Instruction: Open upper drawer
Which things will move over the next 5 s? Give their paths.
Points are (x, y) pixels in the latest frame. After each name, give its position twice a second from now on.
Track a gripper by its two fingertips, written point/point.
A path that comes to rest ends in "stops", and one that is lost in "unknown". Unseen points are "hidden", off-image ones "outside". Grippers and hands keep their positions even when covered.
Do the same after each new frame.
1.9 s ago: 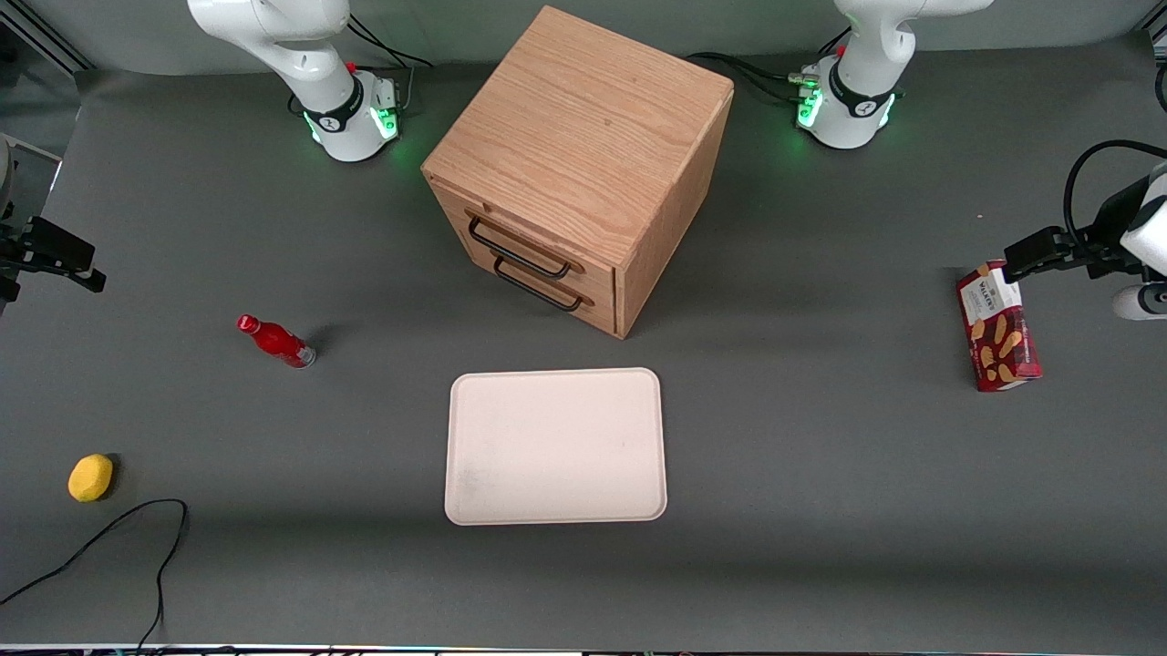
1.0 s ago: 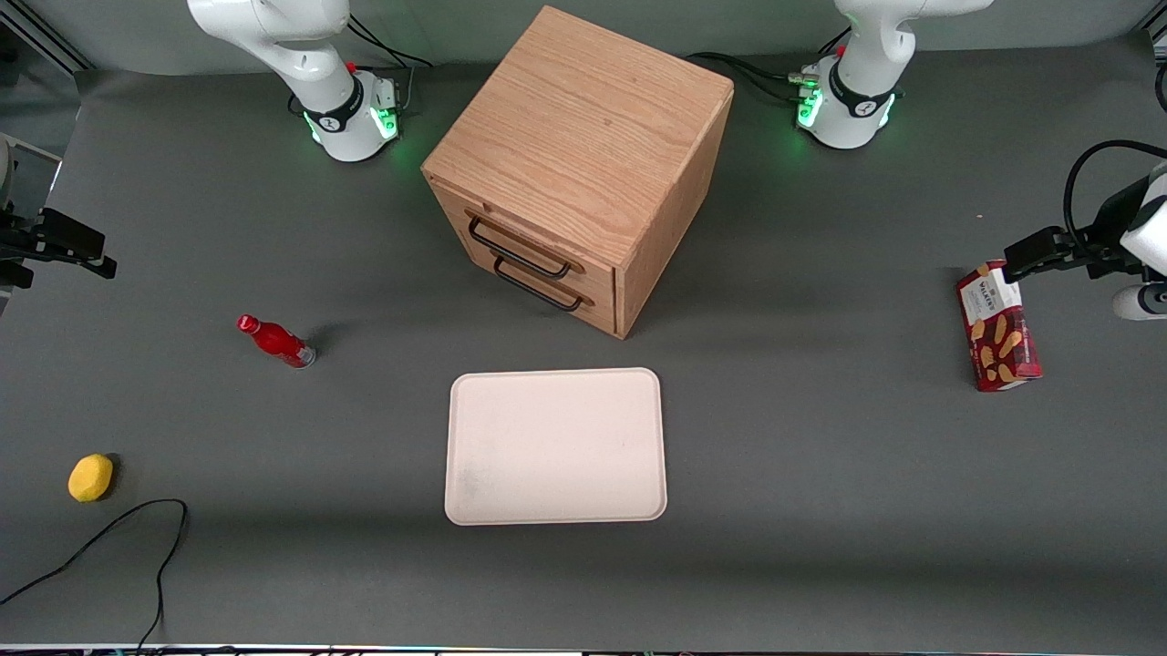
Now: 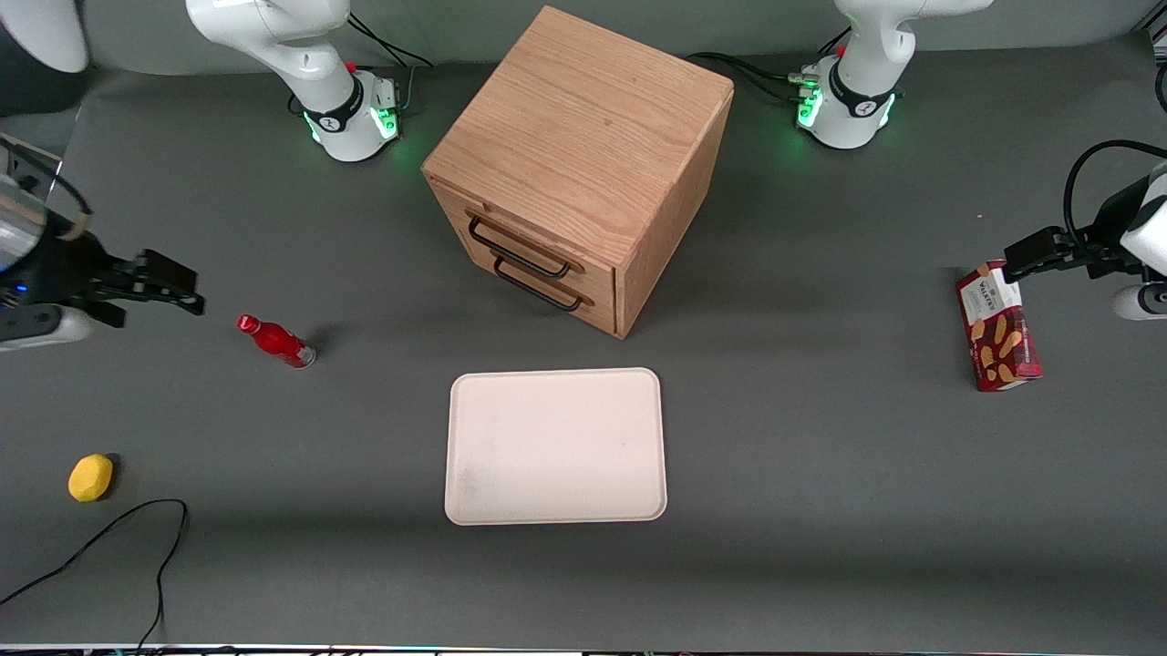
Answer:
gripper: (127, 320)/(199, 309) (270, 330)/(341, 303) (392, 294)/(453, 252) (438, 279)/(486, 229) (431, 287)/(473, 234) (450, 268)/(490, 213) (462, 253)/(498, 196) (460, 257)/(491, 198) (468, 273)/(498, 218) (472, 286)/(502, 233) (475, 293)/(506, 241)

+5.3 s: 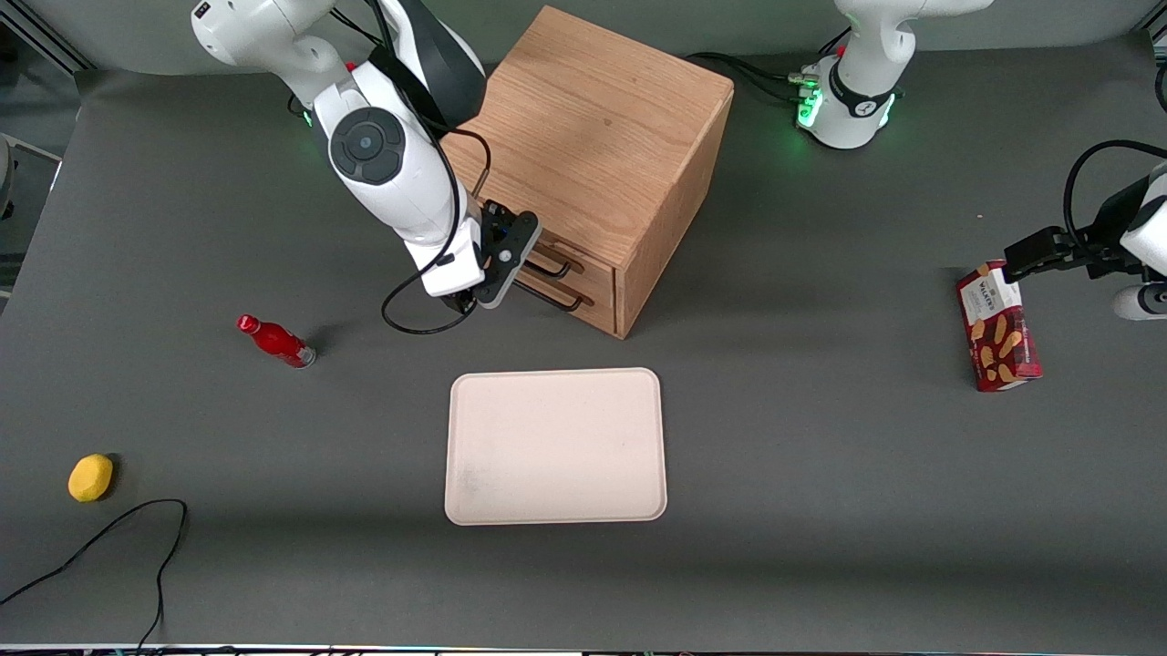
wooden upper drawer: (565, 177) (565, 177) (563, 181) (561, 184) (554, 195) (545, 210) (536, 225) (527, 238) (518, 253) (508, 269) (502, 279)
gripper: (480, 300)/(510, 250) (482, 305)/(511, 256) (484, 315)/(513, 267) (482, 317)/(512, 269) (474, 331)/(504, 283) (464, 343)/(497, 295) (452, 358)/(485, 309) (439, 374)/(475, 326) (427, 387)/(464, 340) (414, 400)/(453, 354) (405, 413)/(443, 364)

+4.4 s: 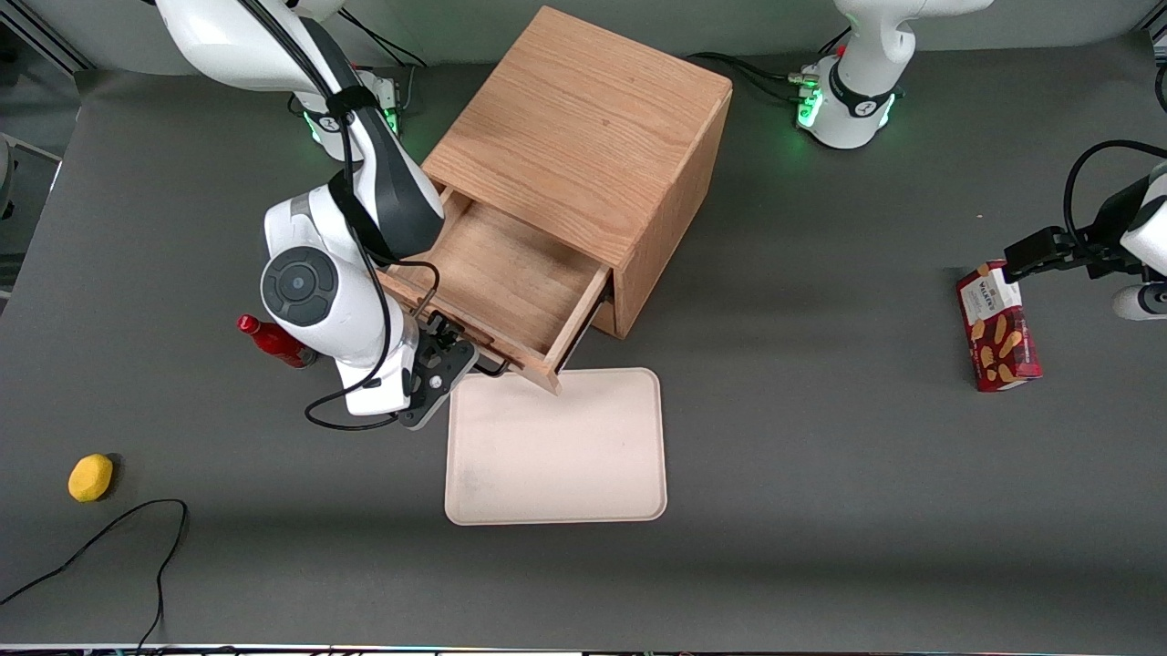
wooden upper drawer: (509, 268) (502, 278) (496, 288) (491, 296) (487, 303) (482, 309) stops
gripper: (414, 399)/(453, 353) (407, 412)/(444, 363) (395, 422)/(435, 374) (385, 437)/(426, 389) (380, 447)/(419, 398) (374, 452)/(413, 402) (372, 453)/(412, 404) (361, 453)/(402, 401) (324, 424)/(377, 373) (249, 374)/(316, 321) (181, 316)/(262, 274)

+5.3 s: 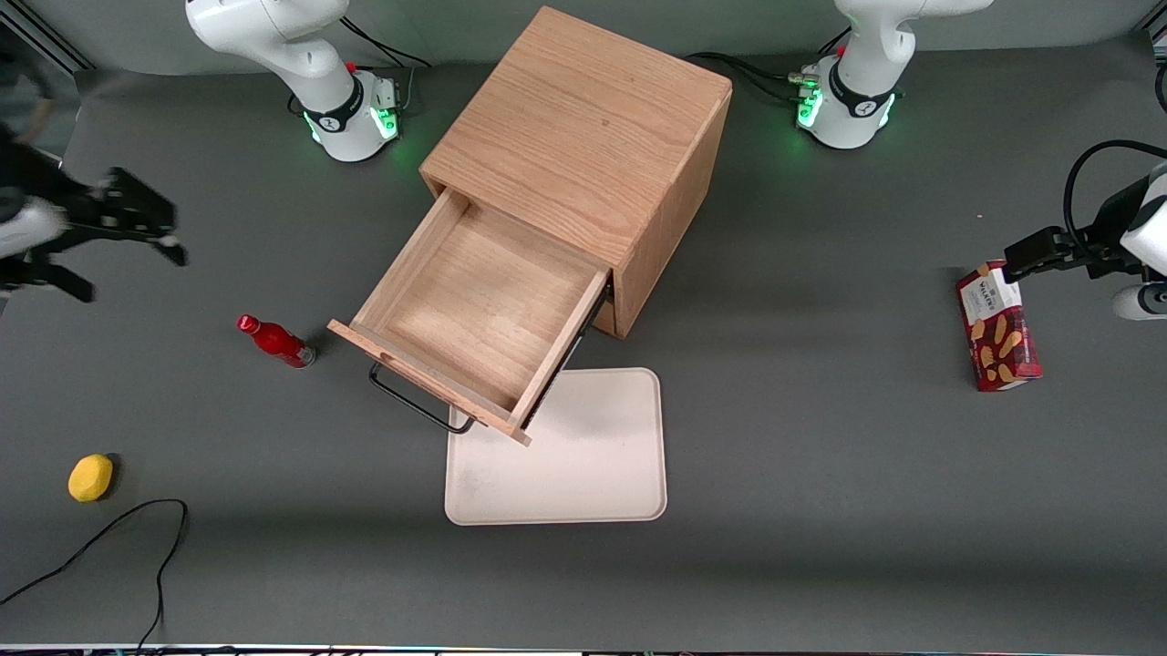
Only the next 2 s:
gripper: (98, 295)/(182, 262) (14, 278)/(97, 257) (8, 284)/(93, 269) (29, 301)/(111, 287) (20, 302)/(101, 291)

